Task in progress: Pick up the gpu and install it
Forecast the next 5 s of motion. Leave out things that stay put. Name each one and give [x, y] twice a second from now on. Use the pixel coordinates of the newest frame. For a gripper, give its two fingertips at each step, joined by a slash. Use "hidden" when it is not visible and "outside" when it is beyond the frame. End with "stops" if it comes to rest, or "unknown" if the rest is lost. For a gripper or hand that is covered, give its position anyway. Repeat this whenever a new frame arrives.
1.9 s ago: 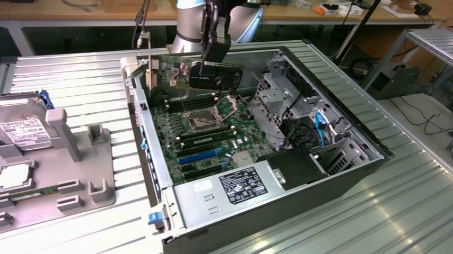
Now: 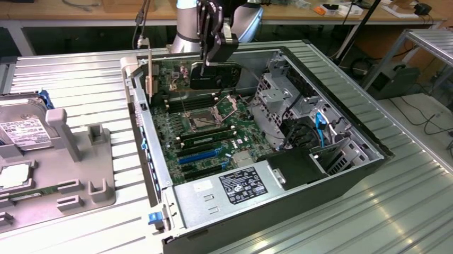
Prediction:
green graphics card with black cooler: [193, 76] [193, 77] [194, 77] [194, 77] [194, 78] [194, 79] [194, 81] [195, 82] [196, 84] stops
black robot gripper: [202, 75]/[202, 72] [202, 76]/[203, 72] [202, 76]/[203, 72] [202, 76]/[203, 73] [203, 77]/[203, 73] [203, 78]/[204, 74] [204, 80]/[204, 76] [204, 81]/[205, 78] [205, 83]/[206, 79] stops

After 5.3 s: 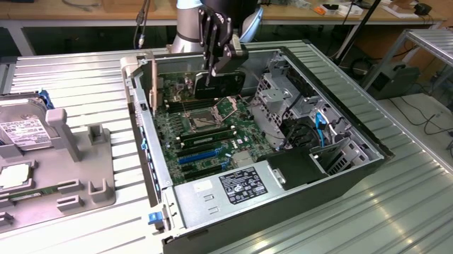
black robot gripper: [207, 86]/[207, 83] [207, 86]/[208, 83] [208, 87]/[209, 83] [209, 87]/[210, 84] [210, 88]/[211, 84] [211, 88]/[212, 85] [212, 89]/[213, 85] [212, 90]/[213, 86] stops

